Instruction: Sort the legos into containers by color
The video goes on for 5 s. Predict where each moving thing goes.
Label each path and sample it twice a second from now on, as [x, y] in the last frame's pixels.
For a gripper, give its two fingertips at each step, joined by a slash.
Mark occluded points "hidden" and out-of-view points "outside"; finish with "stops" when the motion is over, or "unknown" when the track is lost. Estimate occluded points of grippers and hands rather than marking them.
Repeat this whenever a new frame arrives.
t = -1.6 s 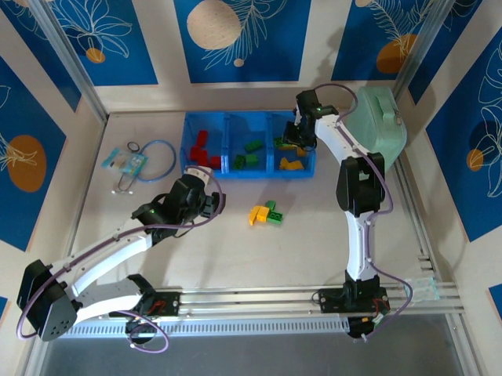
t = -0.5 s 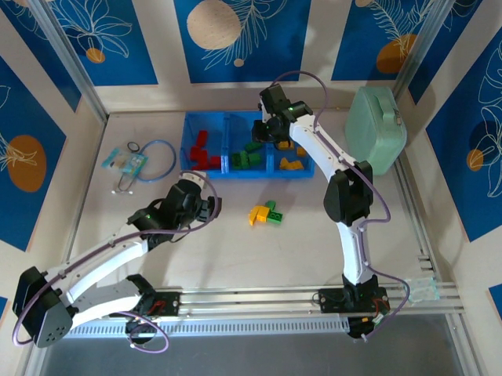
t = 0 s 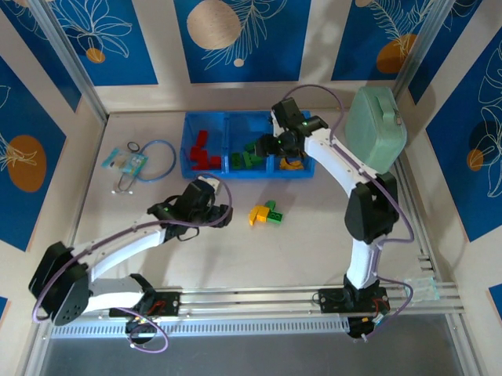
curved yellow lego brick: [253, 215] [254, 215] [255, 215] [264, 192] [276, 160] hidden [289, 139] stops
robot's left gripper: [207, 206]/[227, 211] [238, 216]/[256, 223] [249, 216]/[259, 221] [250, 212]/[255, 214] [279, 149]/[284, 151] [271, 141]/[290, 148] [235, 156]/[255, 163] [208, 199]/[227, 203] stops
robot's right gripper: [262, 152]/[280, 152] [280, 185]/[299, 186] [289, 189]/[307, 192] [299, 188]/[317, 193] [307, 185]/[325, 192] [303, 189]/[321, 194] [267, 210]/[286, 203] [255, 218]/[272, 207] [270, 214]/[288, 205] [275, 227]/[292, 218] [273, 223]/[280, 219]

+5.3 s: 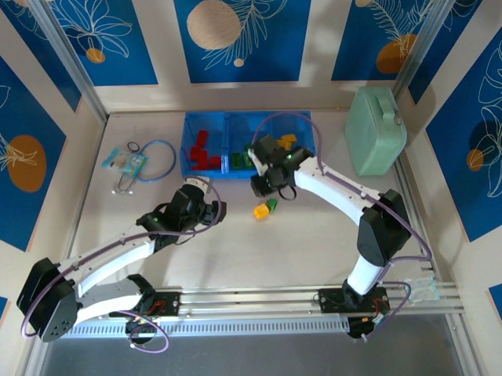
chunky yellow lego brick: [261, 211] [261, 211] [261, 211] [261, 211] hidden [266, 198] [281, 154] [281, 153] [282, 152] hidden hidden
small green lego brick: [271, 204] [271, 204] [271, 204] [271, 204] [271, 204] [271, 204] [271, 204] [271, 204] [271, 204] [269, 196] [265, 182]
robot's left gripper: [204, 202]/[222, 205] [195, 214]/[213, 216] [206, 219]/[225, 223] [250, 207]/[267, 216] [254, 207]/[269, 216] [257, 203]/[263, 207] [277, 156]/[284, 159] [283, 141]/[298, 148] [261, 131]/[283, 141] [226, 168]/[248, 177] [199, 203]/[221, 209]
robot's right gripper: [260, 189]/[267, 186] [241, 149]/[252, 145] [247, 156]/[272, 149] [285, 188]/[310, 190] [293, 190]/[317, 195] [298, 188]/[321, 194] [306, 190]/[328, 199] [307, 196]/[329, 205] [302, 200]/[324, 208] [272, 202]/[295, 203] [268, 205]/[283, 204]

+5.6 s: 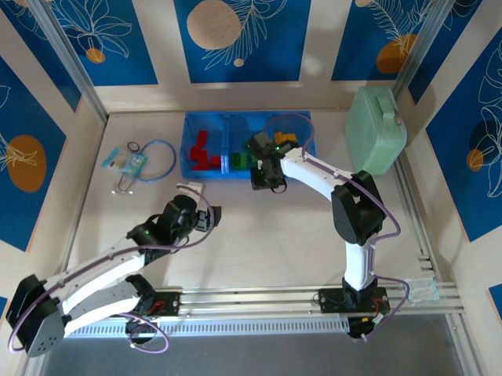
robot's left gripper: [193, 202]/[215, 206] [174, 199]/[197, 202] [172, 204]/[197, 207] [156, 199]/[185, 200] [129, 197]/[163, 193] [119, 208]/[152, 202] [120, 216]/[151, 210] [120, 215]/[152, 207] [116, 212]/[148, 204] [117, 208]/[148, 199] [113, 207]/[143, 196]
robot's right gripper: [260, 186]/[267, 185] [250, 146]/[258, 145] [247, 150]/[269, 147] [282, 150]/[307, 148] [320, 177]/[352, 177] [334, 189]/[365, 193] [333, 205]/[363, 209] [338, 202]/[367, 208] [341, 195]/[369, 204] [338, 188]/[366, 197] [343, 183]/[370, 193]

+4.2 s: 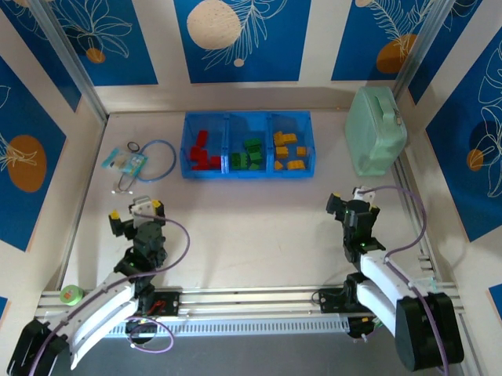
robot's left gripper: [116, 211]/[147, 202] [117, 206]/[147, 196] [114, 207]/[143, 195] [124, 200]/[153, 191] [149, 185]/[178, 187] [150, 183]/[179, 185] [143, 175]/[171, 175] [143, 178]/[171, 178] stops
robot's right gripper: [340, 196]/[367, 205] [340, 184]/[368, 193] [343, 184]/[370, 194] [344, 188]/[370, 198] [314, 182]/[341, 179] [323, 167]/[350, 167] [322, 173]/[348, 174] [322, 173]/[348, 174] [317, 176]/[342, 175] stops

